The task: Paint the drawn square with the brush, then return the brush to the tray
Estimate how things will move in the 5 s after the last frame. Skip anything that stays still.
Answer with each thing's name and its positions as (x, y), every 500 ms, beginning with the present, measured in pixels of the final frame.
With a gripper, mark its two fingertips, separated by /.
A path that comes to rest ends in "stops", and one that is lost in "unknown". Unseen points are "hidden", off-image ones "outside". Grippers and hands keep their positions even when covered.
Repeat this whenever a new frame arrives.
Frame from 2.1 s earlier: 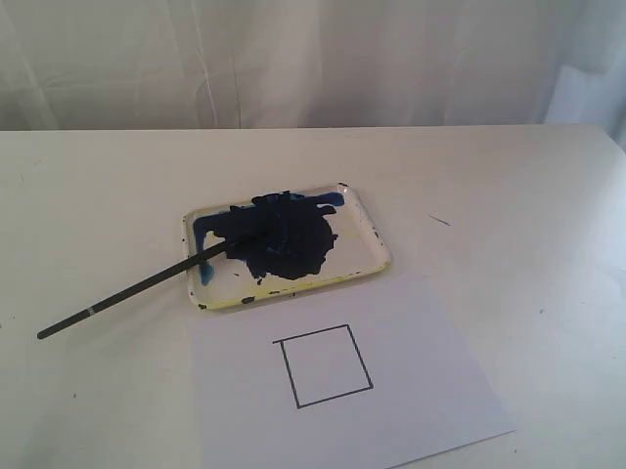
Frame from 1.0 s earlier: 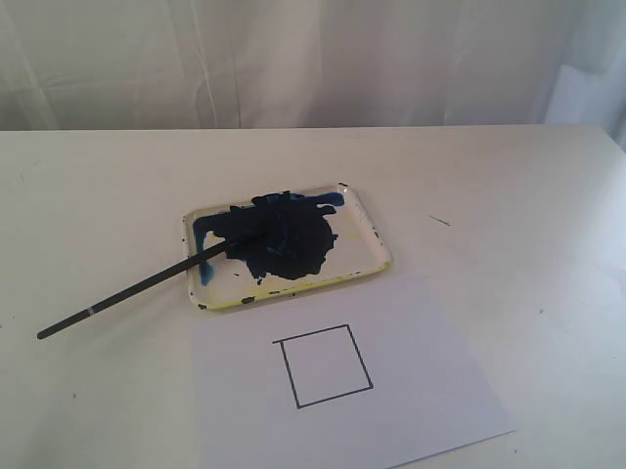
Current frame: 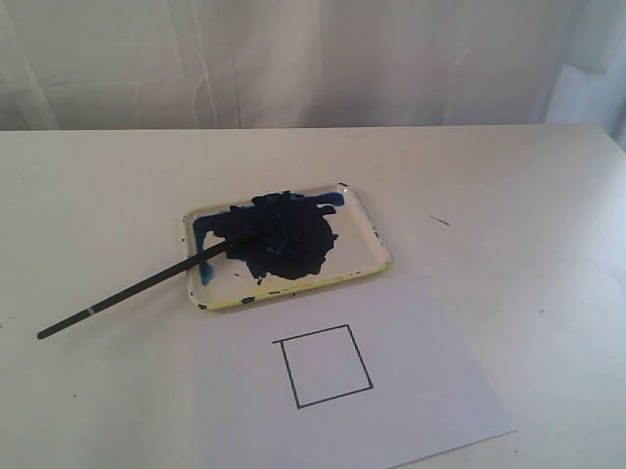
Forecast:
robot's left gripper: outside outside outside outside outside outside/(10, 197) outside/(25, 213) outside/(27, 216) outside/(27, 216) (8, 225)/(55, 225) (95, 246)/(131, 256)
robot's right gripper: outside outside outside (561, 111)/(609, 102) (466, 186)/(508, 168) (437, 213)/(461, 199) (439, 248)/(444, 244) (438, 268)/(438, 268) stops

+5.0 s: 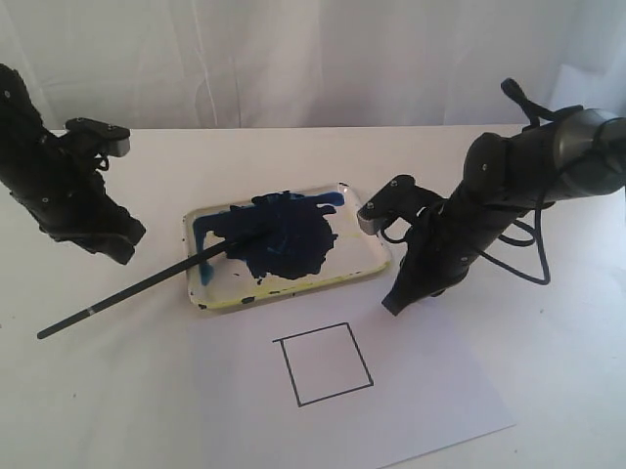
long black paintbrush: (154, 281) (154, 281) (154, 281) (153, 282) (151, 284) (138, 267) (122, 245) (122, 257) (150, 305) (172, 323) (180, 330)
robot's left gripper: (95, 246)/(131, 256) (137, 257)/(168, 268) (149, 254)/(180, 263) (153, 274)/(182, 283) (160, 283)/(174, 288) (157, 260)/(168, 265) (97, 244)/(108, 252) (82, 277)/(91, 288) (144, 328)/(153, 341) (192, 332)/(202, 342) (202, 338)/(211, 348)

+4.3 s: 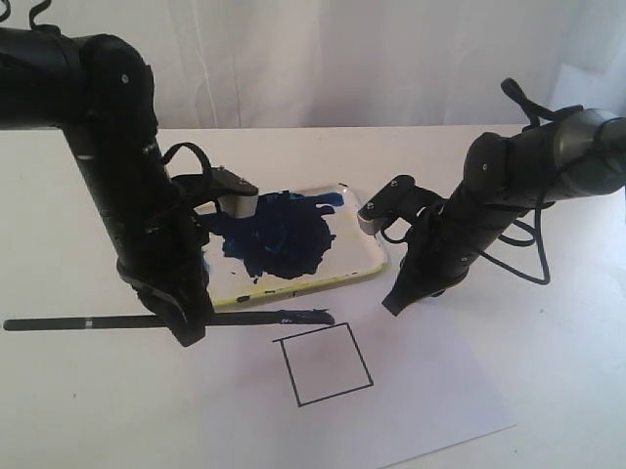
long black paintbrush: (169, 320) (177, 327) (185, 334) (193, 341) (173, 347) (152, 351) (149, 345) (148, 343) (148, 347) (145, 354) (159, 359)
robot's left gripper: (184, 330)/(193, 340) (197, 343)/(206, 353) (205, 347)/(214, 357) (199, 350)/(207, 360) (180, 354)/(188, 366) (150, 357)/(158, 369) (144, 359)/(151, 371) (147, 350)/(154, 363) (147, 352)/(154, 364) (125, 363)/(133, 377) (166, 361)/(173, 373)

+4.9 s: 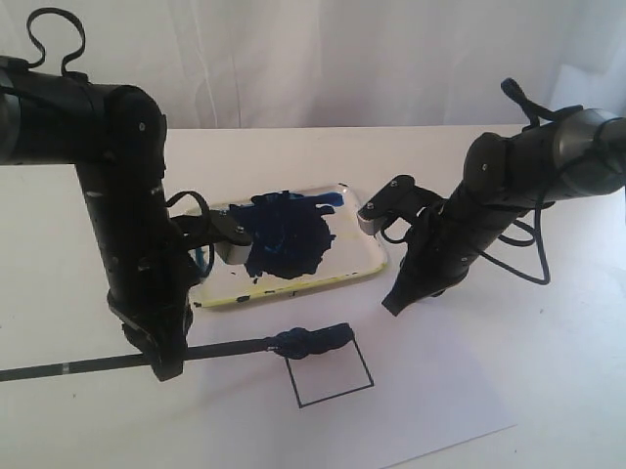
long black paintbrush: (156, 358) (170, 363) (184, 369) (197, 375) (195, 370) (202, 363) (211, 369) (212, 379) (213, 389) (211, 393) (201, 388)
white paper with drawn square: (338, 378) (342, 381) (346, 383) (352, 387) (352, 386) (350, 385) (351, 386) (351, 386) (351, 386) (353, 387) (347, 384)
robot's left gripper: (161, 367)/(168, 379) (177, 344)/(185, 358) (199, 369)/(206, 383) (203, 381)/(209, 395) (190, 374)/(197, 388) (210, 359)/(217, 373) (210, 369)/(217, 385) (216, 382)/(223, 398) (215, 392)/(222, 409) (215, 396)/(221, 413) (203, 391)/(210, 408)

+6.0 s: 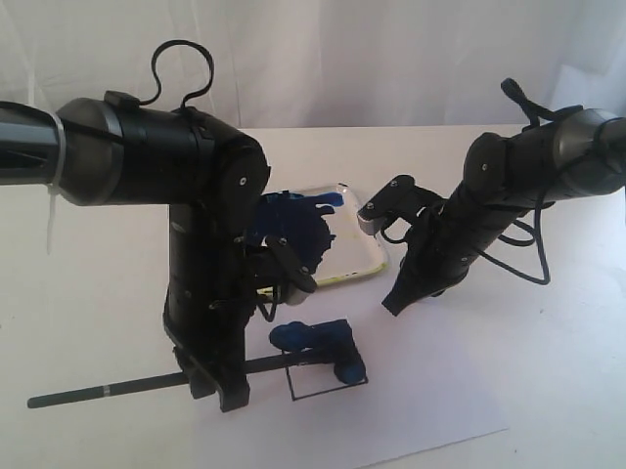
long black paintbrush: (191, 377) (194, 362) (186, 377) (186, 382) (186, 387) (182, 390) (177, 394) (172, 399) (164, 407) (162, 400) (162, 385)
robot's left gripper: (196, 374)/(203, 391) (200, 365)/(207, 381) (195, 376)/(202, 393) (190, 388)/(197, 406) (190, 388)/(196, 406) (189, 378)/(196, 396) (169, 387)/(174, 406) (186, 394)/(193, 412) (169, 409)/(175, 428) (164, 403)/(171, 422) (161, 386)/(167, 404)

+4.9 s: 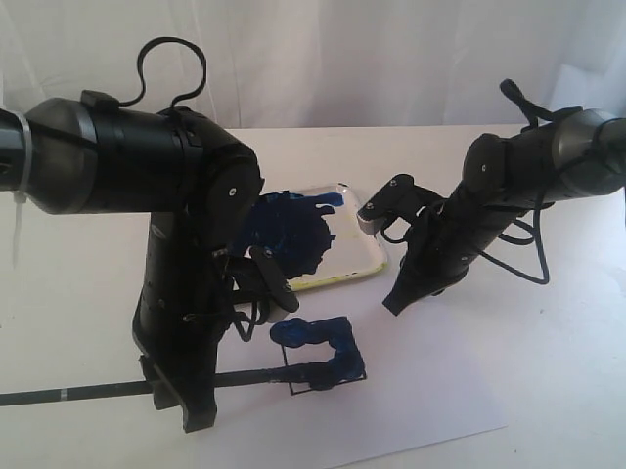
long black paintbrush: (162, 385) (162, 384) (156, 382) (152, 387) (149, 394) (156, 384) (165, 369) (160, 362) (157, 369) (156, 363) (152, 353)
robot's left gripper: (161, 386)/(167, 405) (160, 385)/(166, 404) (149, 372)/(155, 391) (138, 381)/(144, 400) (123, 401)/(128, 421) (135, 381)/(141, 400) (172, 353)/(179, 371) (149, 365)/(154, 384) (167, 371)/(172, 389) (140, 370)/(146, 389) (138, 347)/(143, 366)

